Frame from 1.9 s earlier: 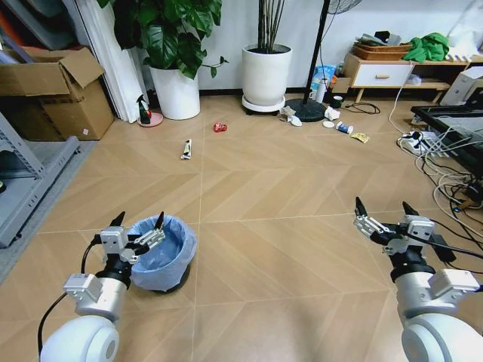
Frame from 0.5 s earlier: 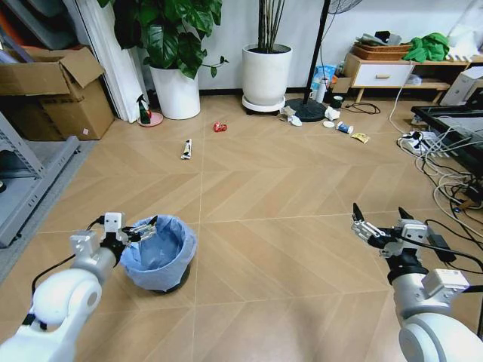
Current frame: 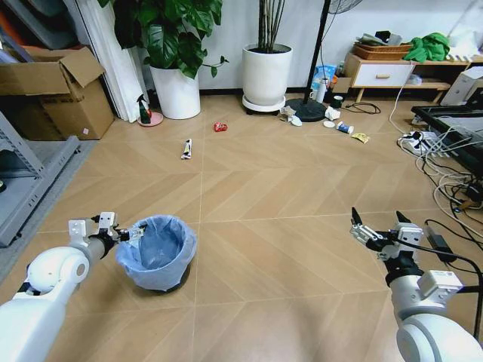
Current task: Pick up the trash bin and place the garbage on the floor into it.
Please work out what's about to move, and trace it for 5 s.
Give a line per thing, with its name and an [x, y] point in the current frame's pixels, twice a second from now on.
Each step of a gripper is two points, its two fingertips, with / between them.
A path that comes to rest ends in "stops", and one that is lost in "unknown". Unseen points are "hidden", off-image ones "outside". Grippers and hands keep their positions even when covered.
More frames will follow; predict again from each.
trash bin with blue liner: [158, 253] [158, 253] [158, 253] [158, 253] [160, 253] [162, 245] [152, 230] [143, 229] [144, 235] stops
black and white snack wrapper: [186, 149] [186, 149] [186, 149] [186, 149] [186, 149] [186, 149] [186, 149] [186, 149] [186, 152] [187, 158] [188, 164]
crushed red can: [220, 127] [220, 127] [220, 127] [220, 127] [220, 127] [220, 127] [220, 127] [220, 127] [219, 129] [221, 134] [223, 139]
robot's left gripper: [120, 227]/[146, 226] [122, 237]/[147, 236] [120, 241]/[145, 240] [125, 242]/[142, 241] [133, 241]/[137, 241] [137, 238]/[137, 238] [125, 224]/[125, 224] [113, 226]/[113, 226] [112, 230]/[113, 230] stops
robot's right gripper: [394, 212]/[356, 210] [392, 213]/[354, 211] [390, 214]/[352, 212] [390, 214]/[352, 212] [390, 214]/[352, 211] [390, 213]/[353, 210] [394, 209]/[356, 206] [387, 210]/[350, 209] stops

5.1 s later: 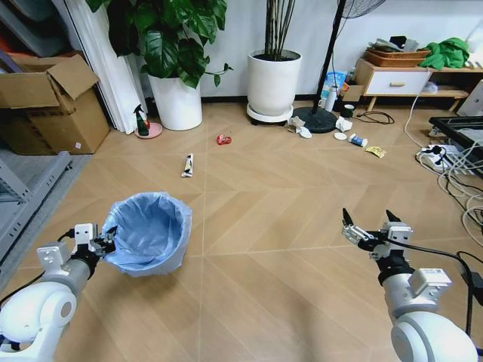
black and white snack wrapper: [188, 165] [195, 173] [202, 183] [210, 195] [222, 209] [234, 229] [246, 256] [256, 278] stops
crushed red can: [223, 140] [230, 145] [238, 152] [247, 161] [258, 171] [270, 185] [282, 203] [292, 217] stops
robot's right gripper: [385, 211]/[347, 210] [384, 211]/[346, 211] [383, 211]/[346, 211] [383, 211]/[346, 211] [382, 211]/[345, 212] [380, 212]/[343, 212] [380, 212]/[343, 212] [366, 216]/[333, 216] [321, 233]/[296, 236] [288, 252]/[267, 256] [270, 258]/[249, 264]

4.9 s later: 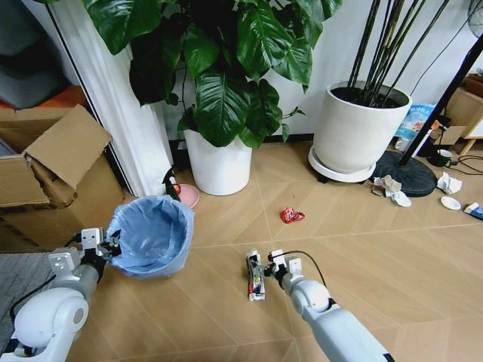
trash bin with blue liner: [150, 237] [145, 235] [143, 233] [143, 232] [145, 234] [150, 238] [166, 234] [171, 234] [173, 233] [172, 230] [173, 229]
black and white snack wrapper: [255, 275] [255, 275] [255, 275] [253, 277] [253, 261] [243, 213] [202, 173] [179, 186] [171, 205] [182, 227] [189, 238]
robot's left gripper: [119, 232]/[120, 232] [114, 231]/[114, 231] [111, 229]/[111, 229] [111, 228]/[111, 228] [113, 229]/[113, 229] [117, 233]/[117, 233] [139, 227]/[139, 227] [145, 222]/[145, 222] [148, 220]/[148, 220] stops
robot's right gripper: [273, 256]/[253, 262] [265, 263]/[245, 271] [258, 268]/[243, 274] [251, 272]/[247, 273] [250, 262]/[249, 262] [242, 214]/[241, 214] [200, 162]/[199, 163] [168, 184]/[167, 185] [165, 194]/[160, 197] [172, 191]/[153, 203] [207, 162]/[180, 174]

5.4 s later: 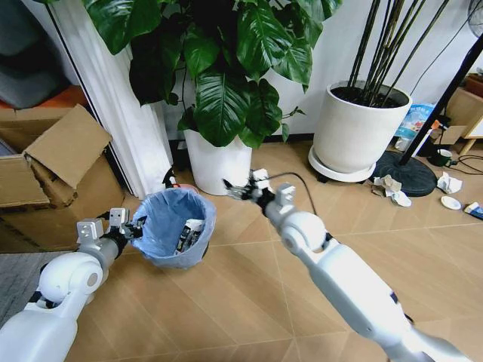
trash bin with blue liner: [174, 228] [176, 229] [177, 231] [178, 232] [179, 232] [180, 233] [180, 235] [179, 244] [179, 250] stops
black and white snack wrapper: [189, 237] [191, 238] [192, 240] [193, 242] [194, 242] [195, 243] [195, 245] [194, 254] [193, 261] stops
crushed red can: hidden hidden [276, 216] [270, 216] [257, 217] [252, 225] [254, 249] [255, 263] stops
robot's left gripper: [145, 218]/[145, 218] [148, 220]/[148, 220] [149, 222]/[149, 222] [150, 222]/[150, 222] [151, 223]/[151, 223] [151, 223]/[151, 223] [151, 223]/[151, 223] [151, 236]/[151, 236] stops
robot's right gripper: [238, 166]/[213, 175] [283, 195]/[259, 202] [292, 200]/[268, 206] [300, 202]/[276, 208] [304, 205]/[280, 210] [303, 207]/[279, 212] [300, 209]/[276, 215] [292, 215]/[270, 221] [270, 242]/[250, 251] [265, 253]/[247, 263] [261, 250]/[243, 260]

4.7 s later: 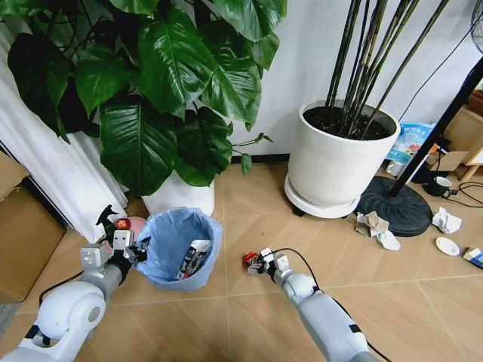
trash bin with blue liner: [179, 249] [179, 248] [180, 247] [180, 246] [180, 246] [180, 248] [180, 250] [180, 249] [186, 232] stops
black and white snack wrapper: [193, 259] [193, 259] [193, 258] [193, 257] [193, 257] [194, 258] [194, 262] [194, 258] [201, 241] stops
crushed red can: [255, 262] [255, 262] [255, 262] [253, 262] [255, 264] [260, 255] [261, 225] [249, 179] [210, 172] [200, 217] [195, 240]
robot's left gripper: [149, 239]/[149, 239] [150, 238]/[150, 238] [150, 237]/[150, 237] [149, 236]/[149, 236] [150, 236]/[150, 236] [150, 237]/[150, 237] [150, 240]/[150, 240] [151, 236]/[151, 236] [158, 221]/[158, 221] stops
robot's right gripper: [264, 252]/[246, 262] [258, 250]/[241, 260] [256, 251]/[239, 260] [251, 254]/[241, 260] [252, 257]/[244, 261] [258, 248]/[250, 252] [261, 217]/[252, 221] [248, 168]/[238, 172] [212, 161]/[201, 166] [193, 189]/[182, 197] [200, 190]/[177, 206]

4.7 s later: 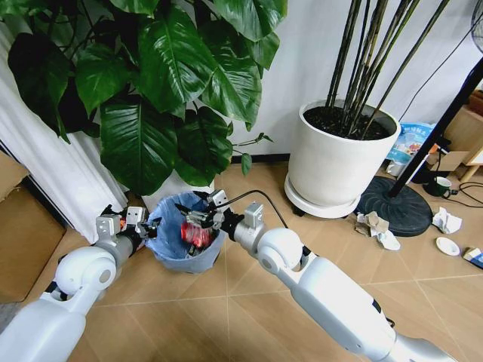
trash bin with blue liner: [186, 232] [187, 234] [187, 236] [188, 238] [189, 239] [190, 240] stops
crushed red can: [196, 235] [194, 244] [191, 254] [190, 260] [191, 261] [192, 262] stops
robot's left gripper: [160, 220]/[160, 220] [157, 221]/[157, 221] [156, 224]/[157, 224] [159, 226]/[159, 226] [160, 227]/[160, 227] [161, 228]/[161, 228] stops
robot's right gripper: [194, 194]/[178, 205] [213, 181]/[188, 196] [281, 188]/[257, 198] [319, 203]/[294, 210] [321, 206]/[296, 212] [325, 208]/[300, 214] [323, 210]/[298, 215] [326, 212]/[301, 218] [324, 215]/[299, 220] [329, 217]/[304, 223] [327, 219]/[302, 225]

